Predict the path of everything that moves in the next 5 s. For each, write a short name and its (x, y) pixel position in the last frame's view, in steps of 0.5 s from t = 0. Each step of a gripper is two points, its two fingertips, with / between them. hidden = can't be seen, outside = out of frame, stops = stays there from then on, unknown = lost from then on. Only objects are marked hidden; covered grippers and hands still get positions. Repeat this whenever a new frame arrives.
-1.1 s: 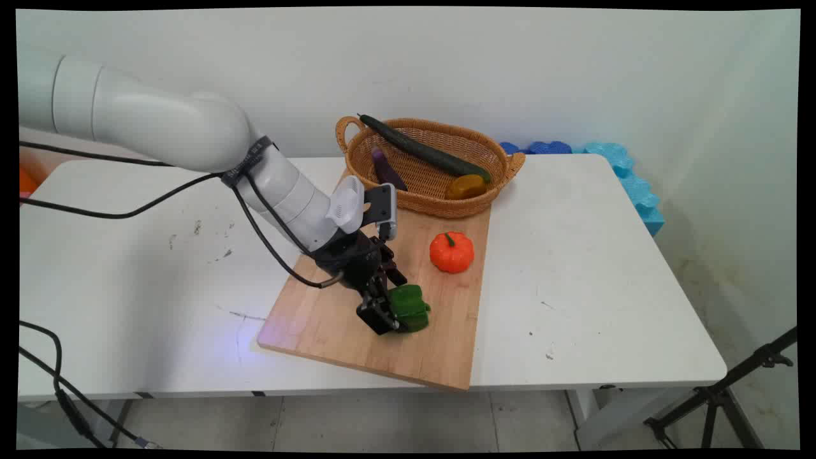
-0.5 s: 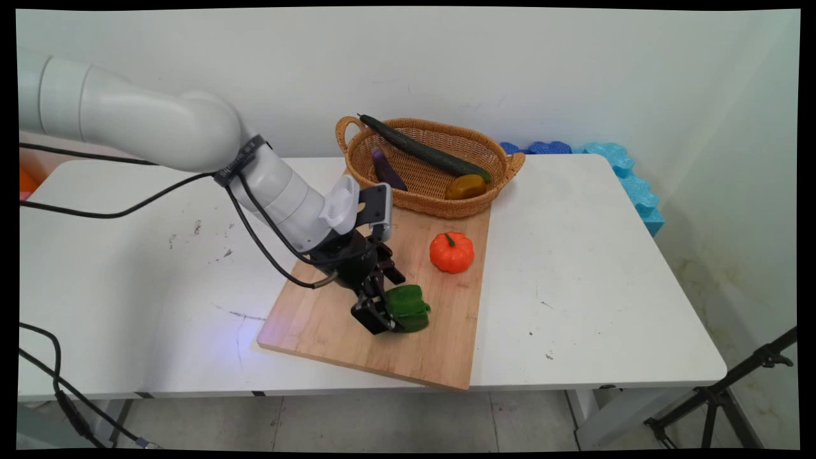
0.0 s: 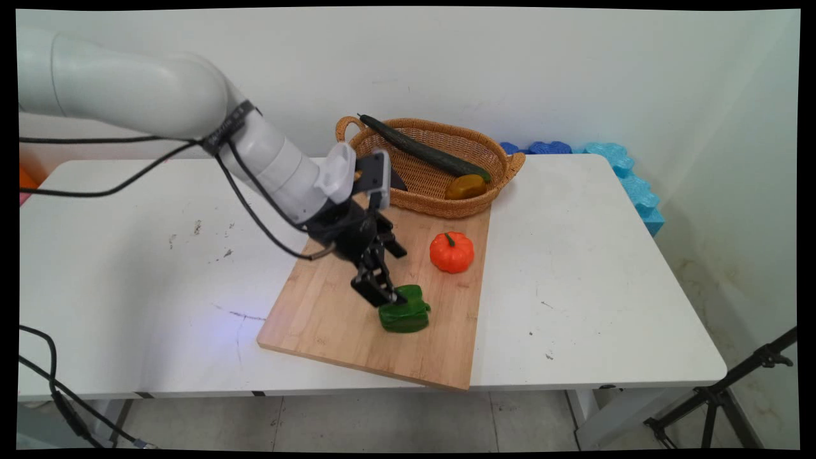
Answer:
yellow-brown potato: (465, 187) (465, 187) (465, 187) (465, 187) (465, 187) (465, 187) (465, 187) (465, 186) (465, 181) (465, 170) (453, 166)
robot gripper: (402, 302)/(404, 254) (418, 256)/(414, 210) (436, 209)/(426, 168) (450, 186)/(437, 153) (458, 182)/(448, 153) (463, 188)/(456, 160) (468, 195)/(462, 168) (468, 195)/(462, 171) (467, 189)/(462, 169) (465, 178)/(459, 159) (450, 175)/(445, 154)

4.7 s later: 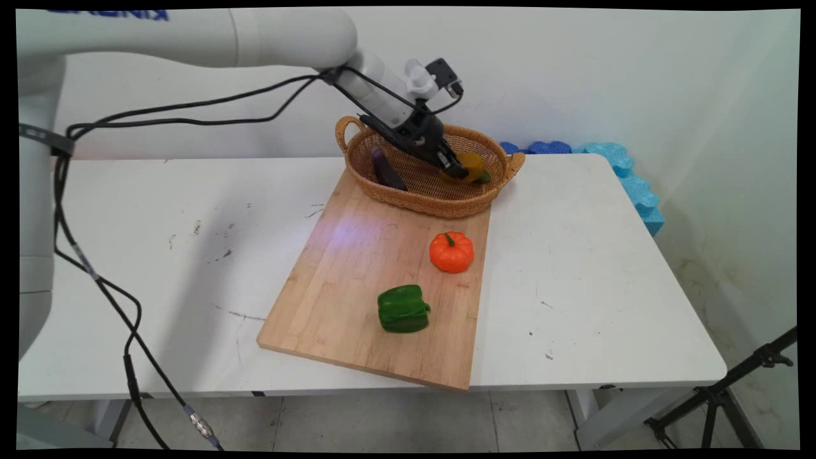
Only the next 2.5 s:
yellow-brown potato: (464, 167) (447, 166) (414, 191) (384, 219) (363, 249) (341, 279)
robot gripper: (463, 175)/(458, 156) (444, 175)/(439, 153) (408, 200)/(405, 176) (377, 228)/(376, 202) (355, 259)/(356, 232) (333, 289)/(336, 262)

